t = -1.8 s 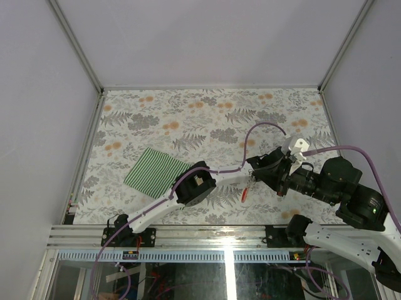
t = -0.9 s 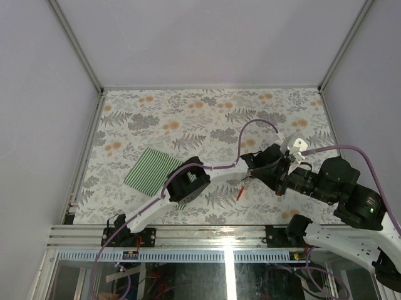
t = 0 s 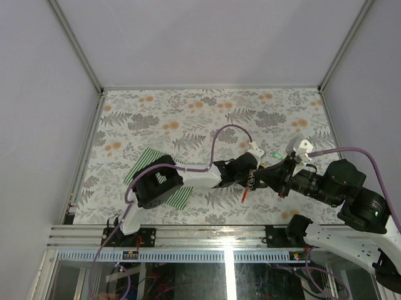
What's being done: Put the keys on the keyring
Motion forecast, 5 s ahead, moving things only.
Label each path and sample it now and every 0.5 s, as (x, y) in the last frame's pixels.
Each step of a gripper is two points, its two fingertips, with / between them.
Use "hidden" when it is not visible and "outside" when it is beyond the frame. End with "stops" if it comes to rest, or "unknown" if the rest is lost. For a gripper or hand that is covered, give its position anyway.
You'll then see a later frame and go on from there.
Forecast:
metal keyring with red handle: (248, 187) (246, 187) (247, 184) (245, 185) (247, 187) (246, 187) (245, 187) (245, 187) (245, 187) (236, 190) (226, 193)
key with red tag: hidden hidden (234, 184) (234, 184) (234, 184) (234, 184) (235, 185) (235, 183) (234, 178) (220, 170) (206, 162)
robot's left gripper: (250, 177)/(257, 181) (235, 178)/(243, 182) (229, 169)/(236, 173) (224, 174)/(230, 178) (226, 176)/(231, 181) (229, 178)/(232, 182) (230, 180)/(232, 182) (232, 181)/(232, 181) (232, 176)/(232, 176) (225, 162)/(225, 162) (207, 159)/(207, 159)
robot's right gripper: (253, 171)/(253, 171) (253, 171)/(253, 171) (254, 169)/(254, 169) (251, 169)/(251, 169) (251, 171)/(251, 171) (250, 171)/(250, 171) (250, 171)/(250, 171) (250, 172)/(250, 172) (251, 172)/(251, 172) (251, 171)/(251, 171) (230, 178)/(230, 178)

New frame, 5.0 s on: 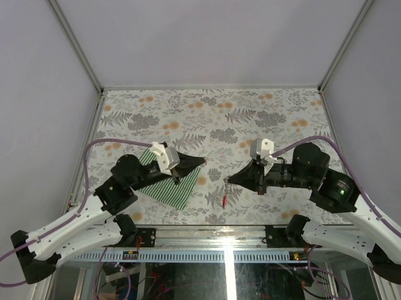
metal keyring with red handle: (226, 193) (217, 195) (209, 193) (206, 190) (204, 190) (200, 192) (200, 194) (200, 192) (201, 191) (202, 187) (205, 181)
key with red tag: (205, 161) (199, 167) (195, 172) (194, 175) (194, 179) (194, 179) (194, 180) (194, 179) (195, 179) (196, 177) (199, 174)
robot's left gripper: (206, 160)/(206, 160) (195, 166)/(195, 166) (195, 169)/(195, 169) (194, 173)/(194, 173) (193, 177)/(193, 177) (194, 178)/(194, 178) (195, 178)/(195, 178) (195, 179)/(195, 179) (195, 180)/(195, 180) (196, 179)/(196, 179) (199, 176)/(199, 176)
robot's right gripper: (227, 179)/(227, 179) (214, 180)/(214, 180) (210, 178)/(210, 178) (204, 179)/(204, 179) (201, 177)/(201, 177) (200, 177)/(200, 177) (200, 177)/(200, 177) (200, 176)/(200, 176) (201, 173)/(201, 173) (201, 169)/(201, 169) (204, 165)/(204, 165)

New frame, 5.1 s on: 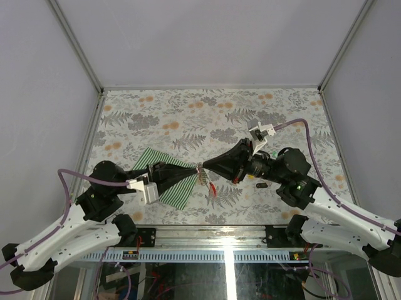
metal keyring with red handle: (207, 179) (210, 172) (209, 177) (209, 176) (210, 176) (210, 176) (210, 177) (210, 178) (210, 181) (209, 183) (206, 186)
key with red tag: (199, 173) (205, 163) (206, 171) (207, 168) (207, 168) (208, 169) (208, 170) (209, 171) (209, 173) (207, 175) (204, 177)
robot's left gripper: (199, 173)/(199, 173) (195, 160)/(197, 168) (193, 154)/(195, 162) (200, 156)/(201, 164) (204, 158)/(206, 166) (207, 160)/(208, 165) (209, 163)/(209, 164) (209, 165)/(209, 165) (208, 167)/(208, 168) (210, 172)/(210, 172) (203, 176)/(203, 176)
robot's right gripper: (204, 162)/(204, 162) (209, 153)/(209, 153) (209, 160)/(209, 160) (210, 160)/(210, 160) (210, 160)/(210, 160) (210, 161)/(210, 161) (210, 160)/(210, 160) (210, 161)/(210, 161) (215, 167)/(216, 160) (221, 175)/(223, 163) (211, 177)/(212, 167)

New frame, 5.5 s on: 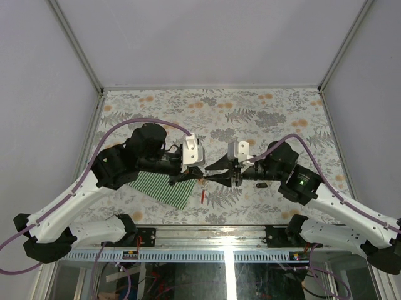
key with red tag: (201, 180) (201, 179) (203, 179) (204, 180) (204, 180) (205, 180) (205, 175) (205, 172) stops

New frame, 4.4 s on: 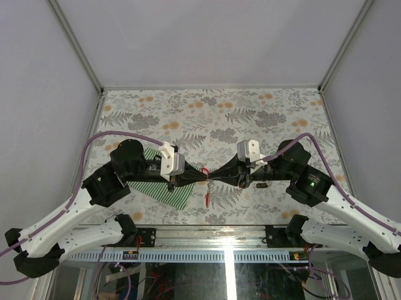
key with red tag: (205, 172) (205, 172) (204, 173) (206, 182) (205, 181) (205, 181) (206, 180) (207, 179) (206, 176) (207, 174) (207, 172)
robot's left gripper: (208, 178)/(208, 178) (208, 178)/(208, 178) (207, 178)/(207, 178) (204, 176)/(204, 181) (204, 174)/(204, 181) (204, 175)/(205, 181) (205, 175)/(205, 178) (206, 177)/(206, 177) (206, 175)/(206, 175) (207, 173)/(207, 173) (205, 168)/(206, 173)
robot's right gripper: (209, 176)/(209, 175) (209, 177)/(209, 174) (208, 176)/(208, 175) (208, 175)/(208, 175) (208, 175)/(208, 175) (208, 175)/(208, 175) (208, 176)/(208, 176) (209, 175)/(209, 175) (211, 172)/(211, 172) (209, 167)/(209, 167) (210, 163)/(210, 163)

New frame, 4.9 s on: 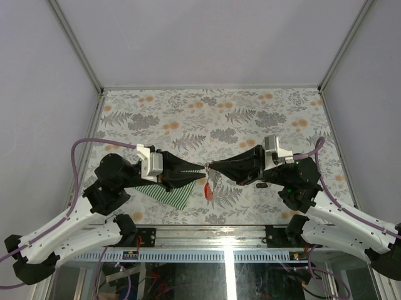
robot's right gripper: (210, 163)/(210, 163) (209, 165)/(209, 165) (209, 168)/(209, 168) (209, 167)/(209, 167) (216, 171)/(217, 163) (212, 174)/(213, 165) (209, 175)/(210, 167) (208, 172)/(208, 170) (209, 173)/(209, 173) stops

